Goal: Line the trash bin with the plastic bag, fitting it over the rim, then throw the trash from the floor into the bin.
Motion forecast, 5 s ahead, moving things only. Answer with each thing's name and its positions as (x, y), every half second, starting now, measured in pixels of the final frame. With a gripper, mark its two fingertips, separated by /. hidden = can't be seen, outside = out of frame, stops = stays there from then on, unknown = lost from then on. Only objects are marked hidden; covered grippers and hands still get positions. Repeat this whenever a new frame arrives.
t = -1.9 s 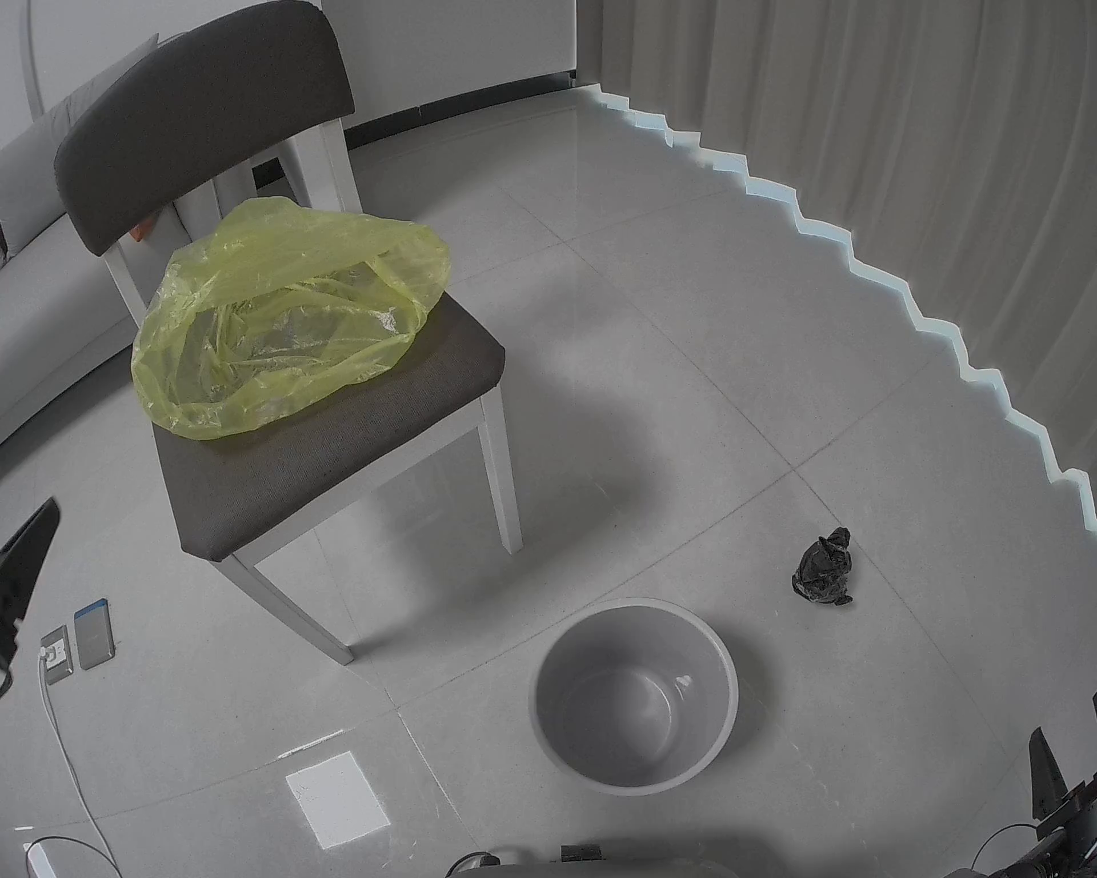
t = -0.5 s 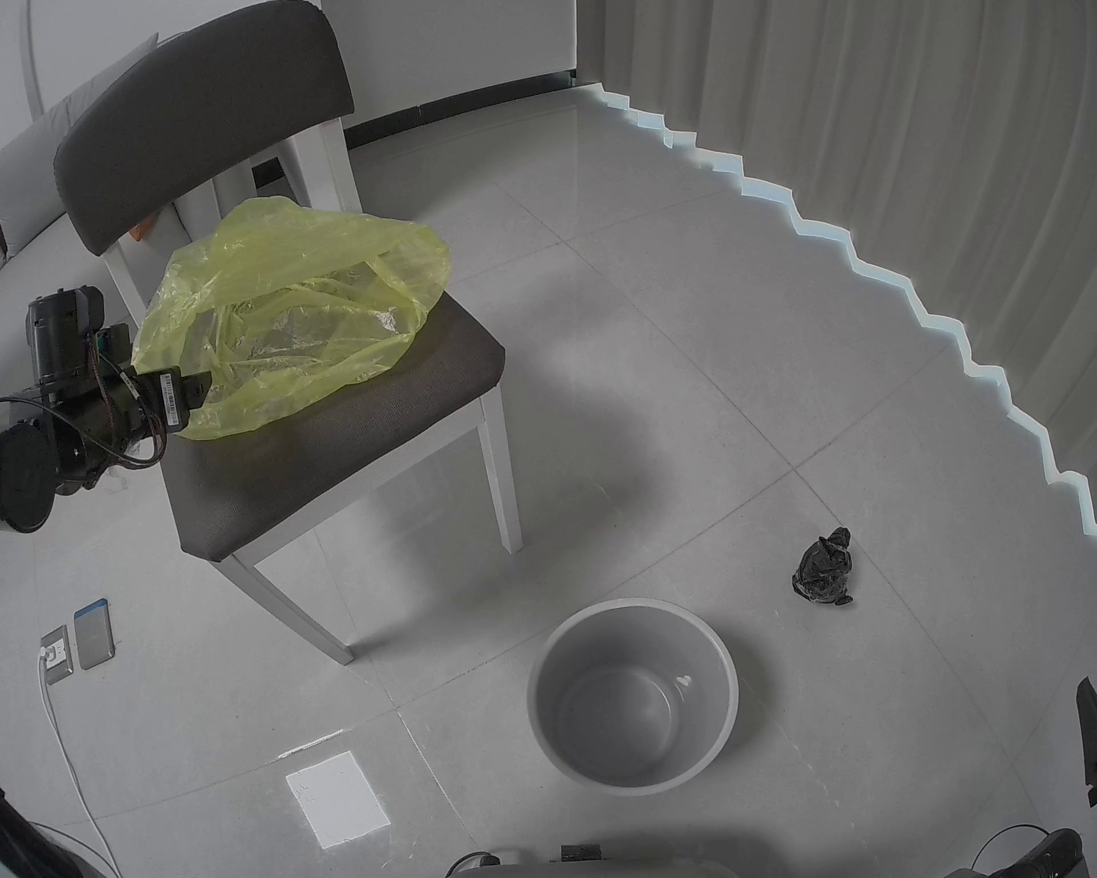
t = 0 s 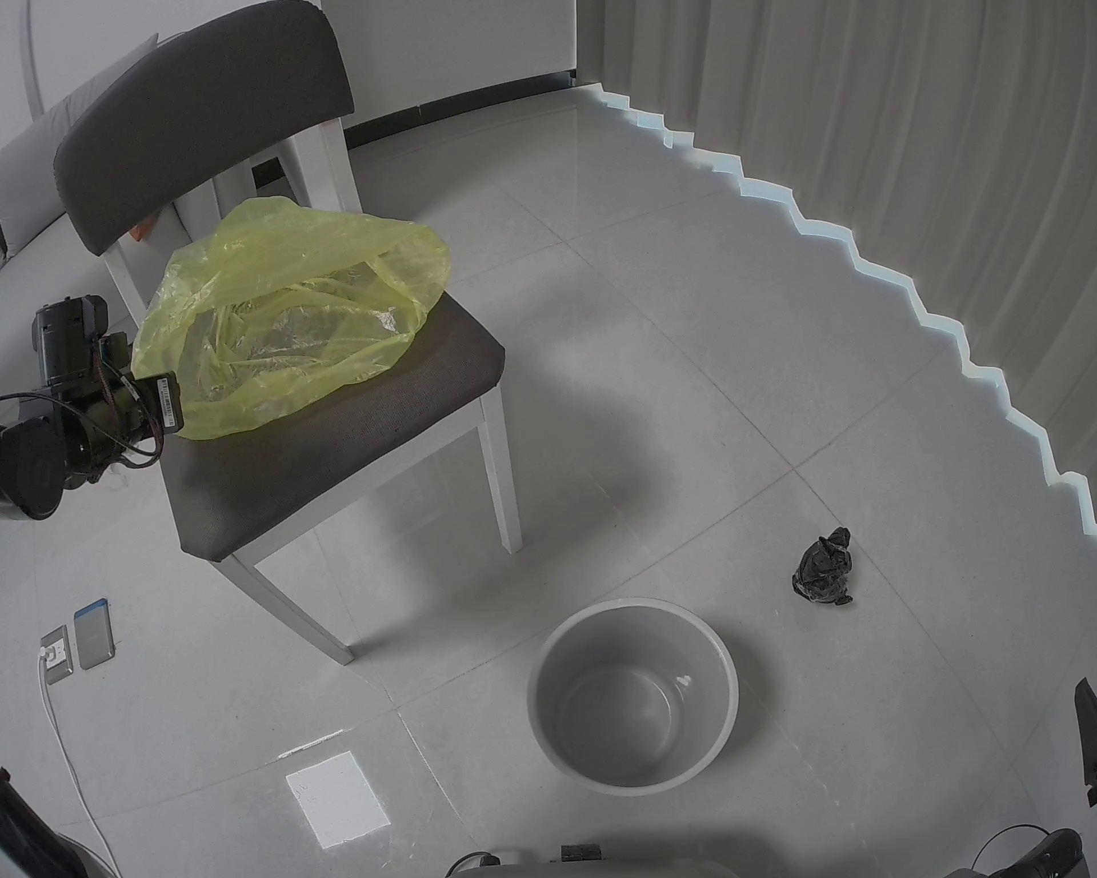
yellow plastic bag: (288, 319) (305, 300) (381, 338) (469, 374) (571, 349) (601, 343) (626, 381) (677, 343) (665, 357) (655, 360) (677, 352)
robot's left gripper: (148, 401)/(176, 396) (199, 332)/(203, 332) (265, 250)/(270, 252) (326, 191)/(332, 194) (492, 222)/(500, 227) (587, 199)/(596, 205) (628, 202)/(637, 208) (642, 223)/(651, 229) (642, 213)/(651, 219) (655, 154)/(665, 159) (658, 150)/(667, 155)
robot's right gripper: (1085, 677)/outside outside (1089, 424)/outside (1004, 338)/(1048, 330) (912, 321)/(961, 319) (806, 341)/(867, 341) (820, 414)/(878, 398) (872, 267)/(923, 278) (831, 341)/(884, 344) (803, 437)/(856, 428) (800, 491)/(852, 477)

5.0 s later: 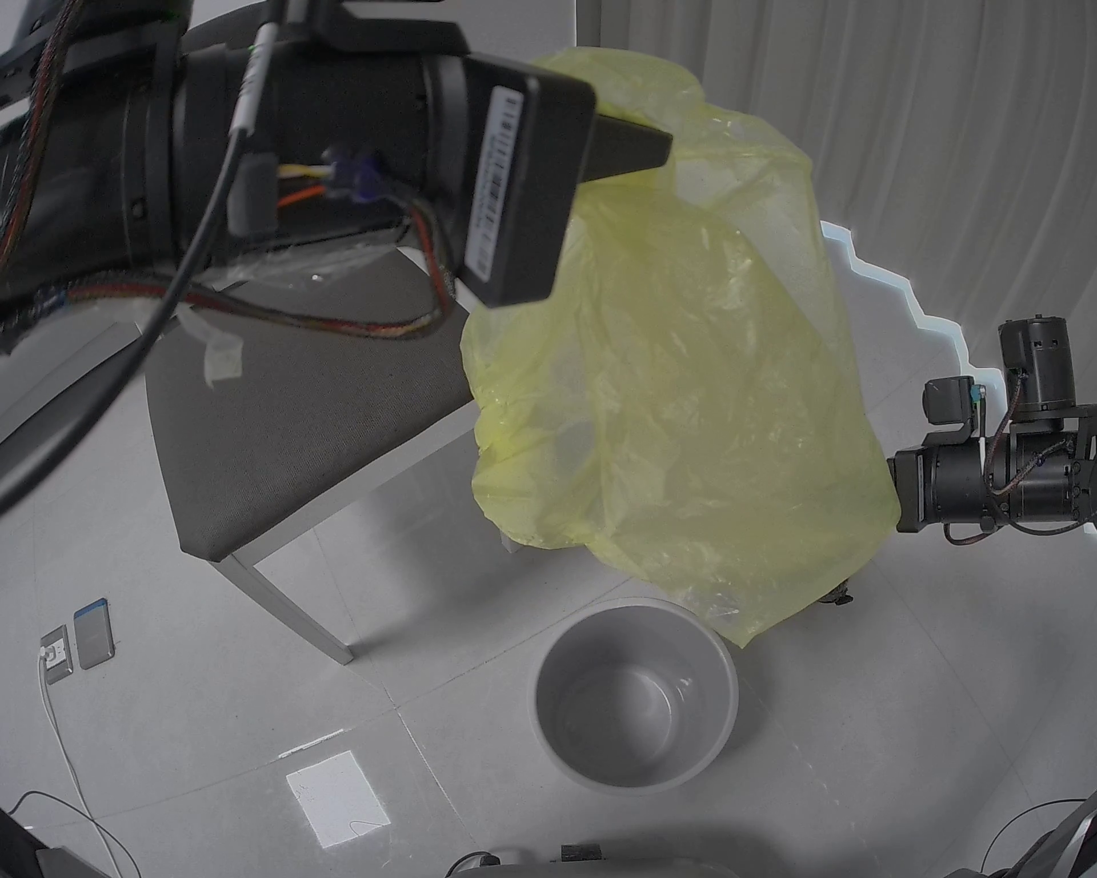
yellow plastic bag: (677, 352) (686, 364) (675, 467) (665, 571) (665, 631) (672, 652) (677, 665) (665, 641) (663, 637) (662, 632) (660, 628)
robot's left gripper: (658, 150)/(667, 155) (668, 164)/(677, 169) (575, 267)/(585, 267) (543, 539)/(551, 539) (566, 615)/(572, 615) (587, 670)/(592, 670) (589, 672)/(594, 672) (581, 623)/(586, 623) (576, 690)/(581, 691) (566, 695)/(570, 695) (561, 603)/(565, 603)
robot's right gripper: (800, 491)/(852, 477) (829, 489)/(832, 489) (828, 504)/(831, 503) (798, 552)/(801, 551) (776, 597)/(778, 596) (777, 609)/(780, 609) (783, 613)/(786, 612) (759, 591)/(762, 590) (747, 653)/(750, 652) (750, 643)/(752, 642) (769, 573)/(771, 572)

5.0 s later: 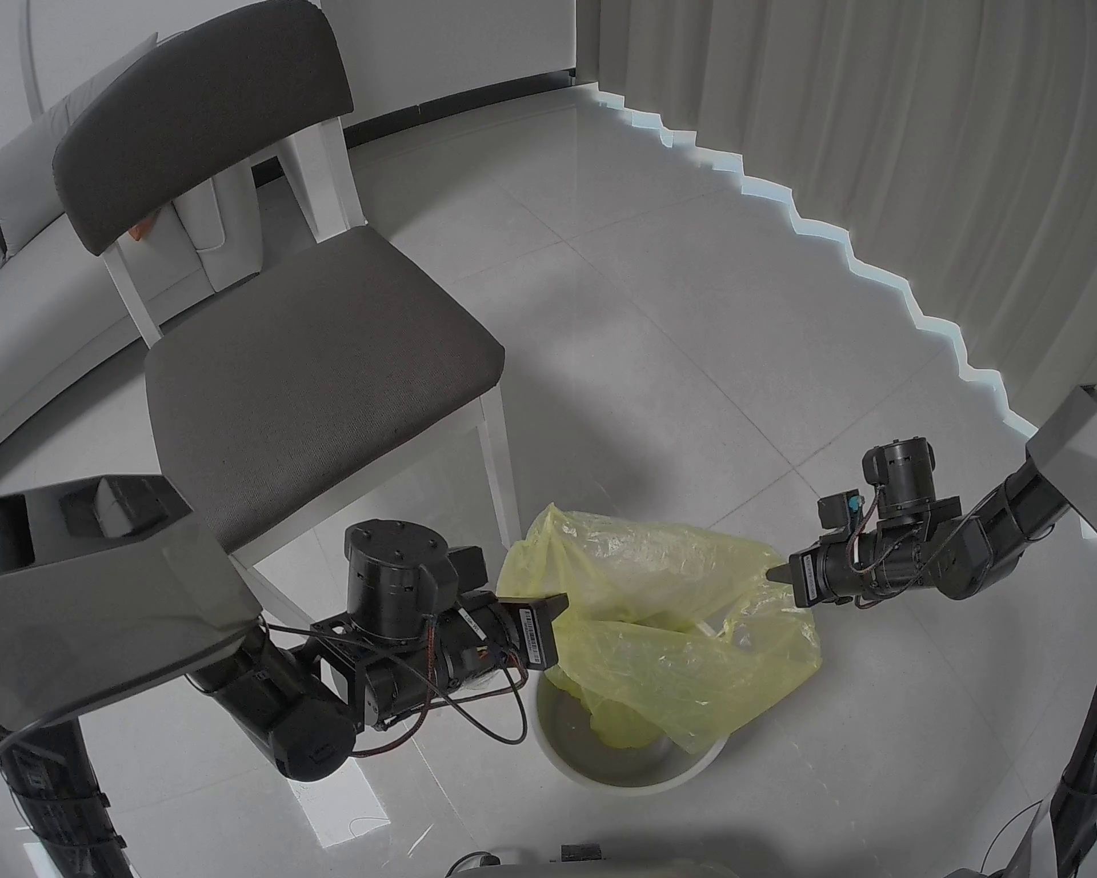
yellow plastic bag: (660, 628) (657, 643) (654, 659) (646, 677) (644, 681) (634, 681) (629, 681) (626, 679) stops
robot's left gripper: (561, 603)/(565, 603) (557, 588)/(561, 588) (564, 639)/(568, 639) (551, 693)/(555, 694) (561, 683)/(566, 684) (540, 682)/(586, 685) (522, 681)/(608, 688) (520, 679)/(607, 687) (517, 683)/(603, 692) (518, 677)/(604, 685) (491, 688)/(578, 698)
robot's right gripper: (769, 573)/(771, 572) (779, 549)/(782, 548) (760, 600)/(763, 600) (760, 652)/(772, 646) (753, 625)/(806, 596) (672, 763)/(720, 690) (610, 792)/(655, 719) (597, 780)/(642, 709) (609, 759)/(654, 691) (611, 774)/(632, 737) (615, 781)/(617, 778)

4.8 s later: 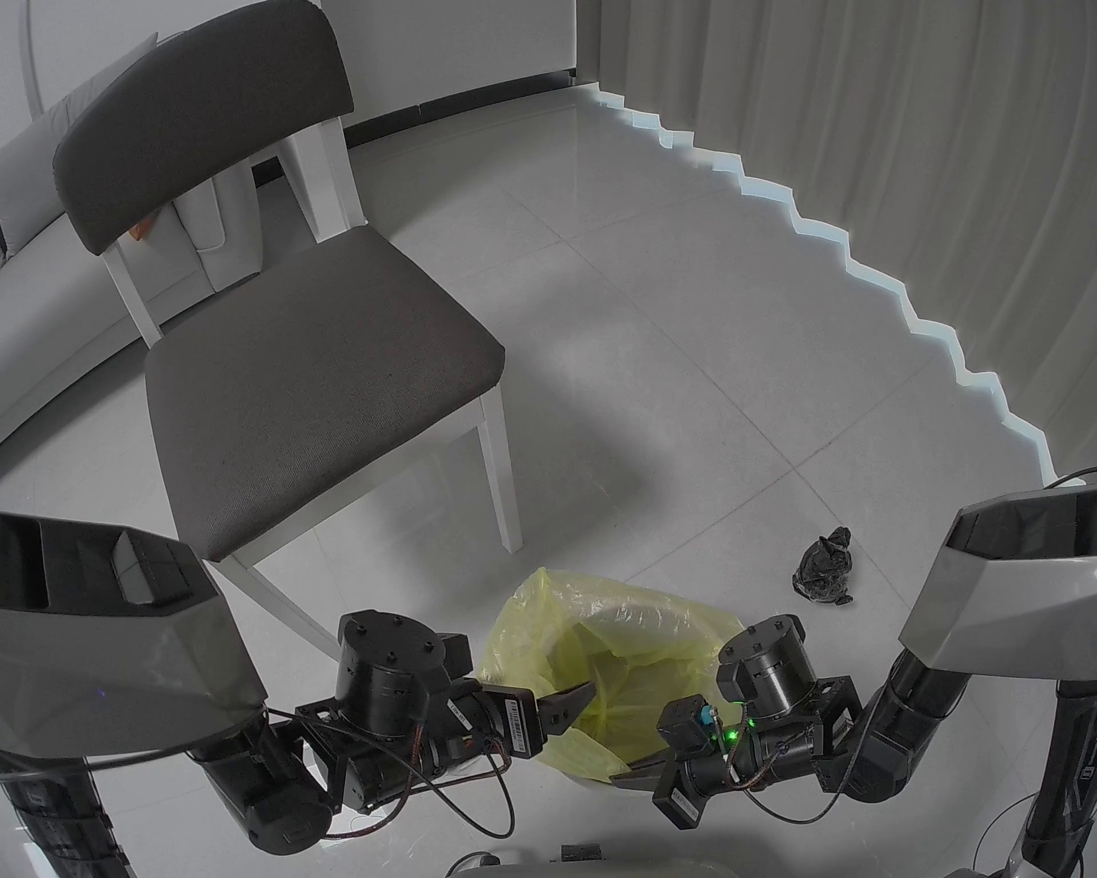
yellow plastic bag: (620, 679) (620, 688) (620, 698) (624, 704) (627, 709) (627, 713) (636, 718) (636, 716) (629, 710) (619, 702) (617, 700)
robot's left gripper: (505, 683)/(591, 691) (425, 687)/(511, 698) (400, 680)/(483, 688) (405, 677)/(487, 685) (398, 686)/(480, 695) (395, 689)/(476, 698) (393, 679)/(473, 686) (393, 688)/(473, 696) (392, 698)/(471, 707) (366, 688)/(443, 692) (355, 673)/(430, 674)
robot's right gripper: (614, 779)/(616, 775) (612, 789)/(613, 785) (600, 818)/(602, 814) (608, 835)/(609, 831) (615, 836)/(616, 832) (607, 847)/(608, 843) (640, 854)/(641, 850) (645, 855)/(646, 851) (630, 852)/(632, 849) (568, 800)/(570, 797) (570, 804)/(589, 774)

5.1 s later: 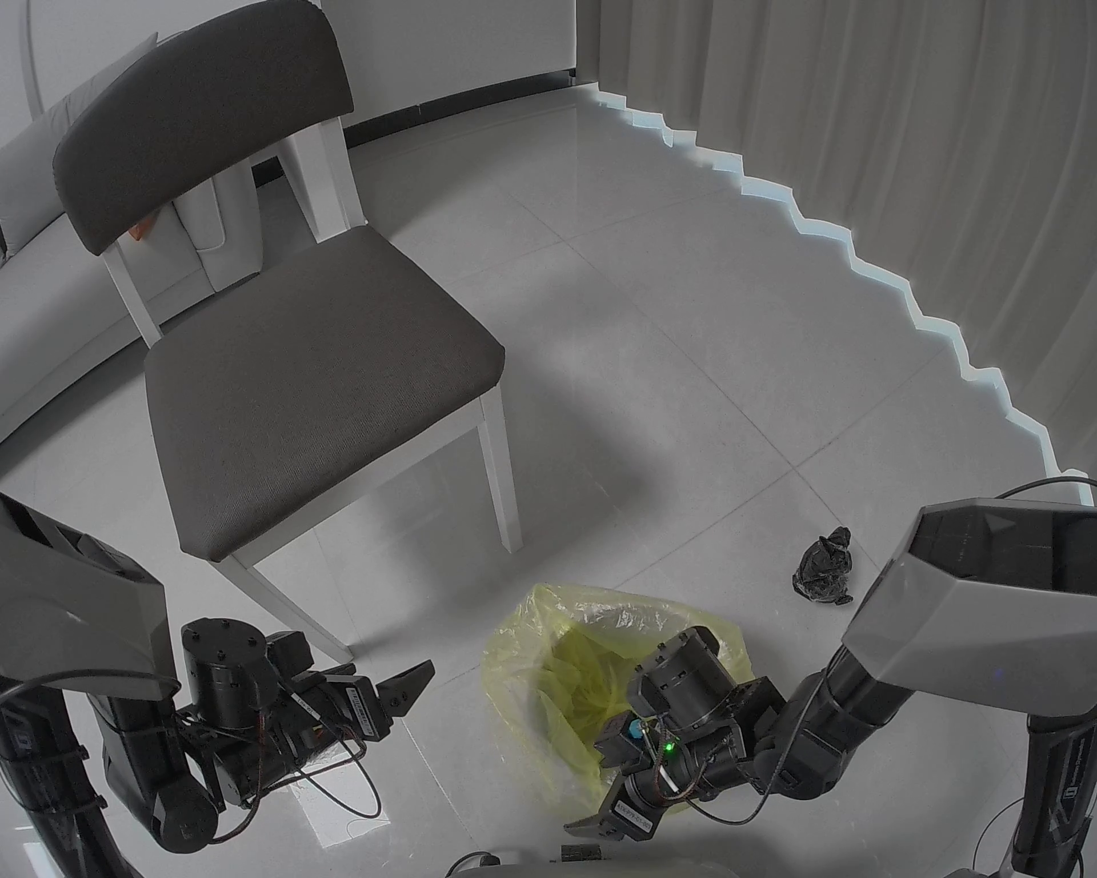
robot's left gripper: (356, 672)/(431, 673) (372, 675)/(450, 680) (435, 662)/(517, 677) (484, 639)/(567, 662) (490, 588)/(569, 610) (465, 600)/(537, 623) (462, 591)/(533, 611) (440, 575)/(516, 590) (428, 583)/(504, 598) (413, 580)/(493, 598) (417, 573)/(498, 592)
robot's right gripper: (568, 823)/(602, 766) (644, 809)/(687, 732) (682, 742)/(729, 681) (691, 743)/(739, 682) (749, 685)/(804, 621) (795, 664)/(851, 599) (808, 659)/(863, 597) (824, 627)/(877, 580) (839, 603)/(891, 569) (834, 557)/(882, 533) (827, 546)/(873, 525)

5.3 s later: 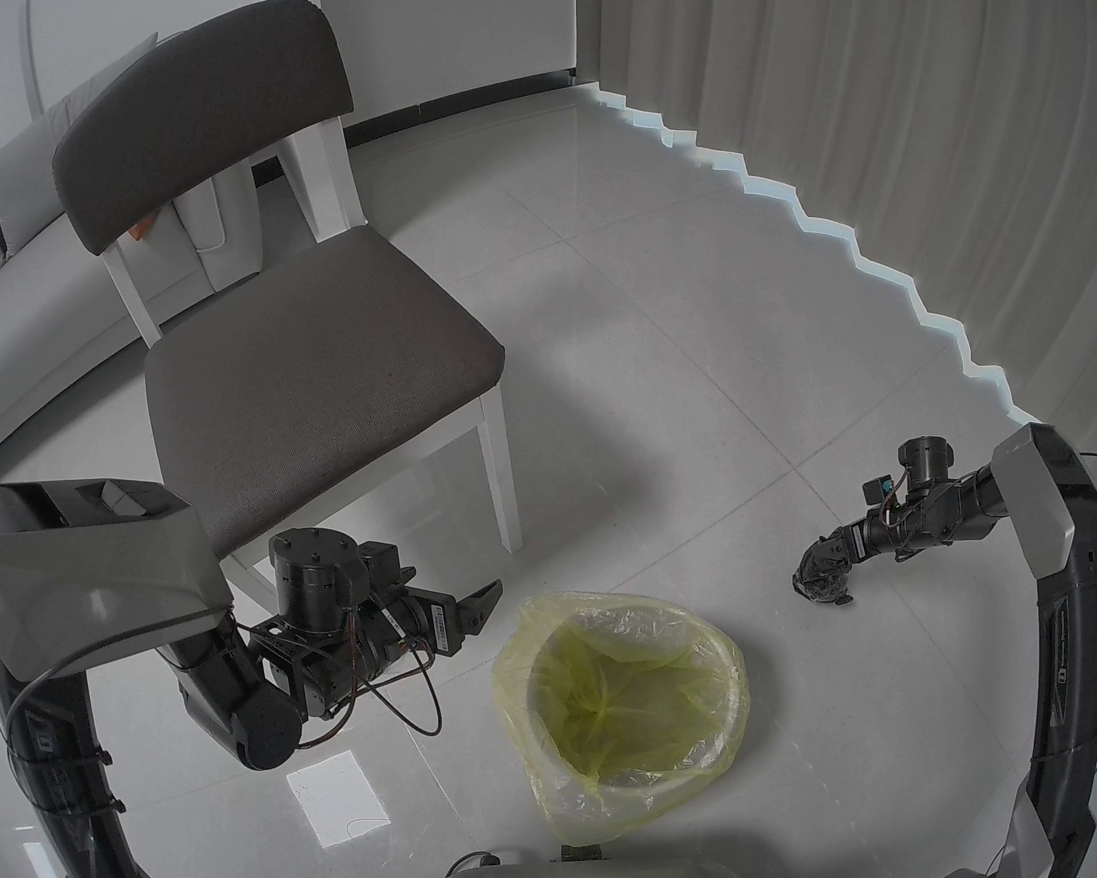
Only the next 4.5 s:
crumpled black trash: (823, 568) (823, 571) (822, 582) (816, 572) (807, 548) (725, 653) (676, 699) (639, 722) (640, 704) (640, 727)
robot's left gripper: (417, 575)/(499, 591) (420, 578)/(502, 595) (424, 582)/(505, 599) (429, 586)/(511, 604) (425, 572)/(509, 590) (422, 545)/(509, 563) (418, 531)/(506, 548) (415, 532)/(503, 549) stops
robot's right gripper: (819, 547)/(863, 528) (807, 548)/(850, 530) (828, 551)/(831, 550) (846, 545)/(848, 544) (851, 488)/(854, 486) (750, 606)/(753, 601) (681, 680)/(684, 676) (637, 685)/(639, 682) (635, 636)/(638, 634) (635, 718)/(637, 715)

